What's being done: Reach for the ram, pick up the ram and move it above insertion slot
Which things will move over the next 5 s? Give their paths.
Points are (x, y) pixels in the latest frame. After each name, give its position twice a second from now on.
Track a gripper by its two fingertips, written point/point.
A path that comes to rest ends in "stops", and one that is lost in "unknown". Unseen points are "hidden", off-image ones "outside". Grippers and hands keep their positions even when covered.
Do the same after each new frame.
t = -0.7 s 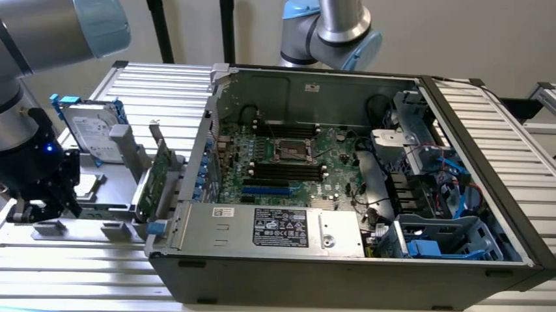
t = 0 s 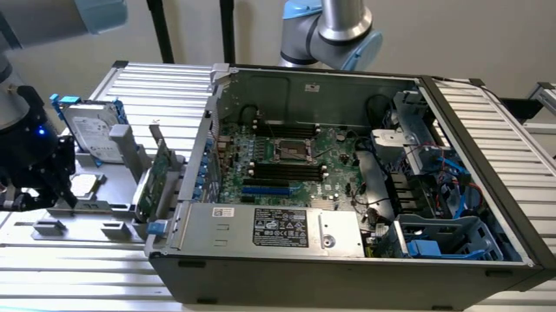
green RAM stick: (60, 205) (64, 196) (69, 187) (78, 176) (86, 166) (95, 156) (107, 149) (119, 142) (134, 136) (152, 132) (170, 129)
gripper: (69, 206)/(68, 208) (71, 197)/(70, 199) (76, 188)/(75, 190) (82, 179)/(81, 181) (88, 169)/(87, 171) (95, 158)/(94, 160) (105, 148)/(104, 150) (121, 140)/(120, 142) (138, 135)/(138, 137) (156, 131)/(156, 133) (175, 128)/(174, 130)

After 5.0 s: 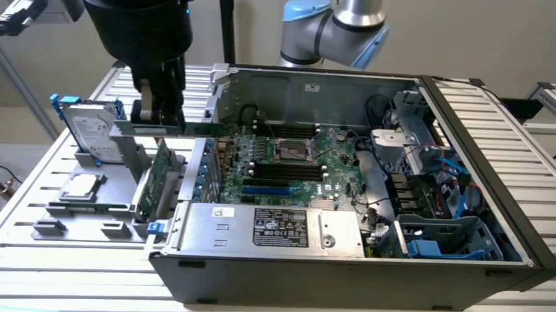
green RAM stick: (170, 129) (189, 128) (207, 127) (225, 127) (242, 127) (255, 127) (265, 125) (271, 121) (275, 117) (279, 116) (282, 115)
gripper: (175, 128)/(174, 130) (193, 126)/(193, 128) (212, 126)/(211, 128) (229, 126)/(229, 128) (247, 127)/(247, 129) (263, 127)/(263, 129) (272, 124)/(272, 126) (277, 120)/(277, 122) (281, 117)/(281, 118) (284, 115)/(285, 117) (288, 114)/(288, 116)

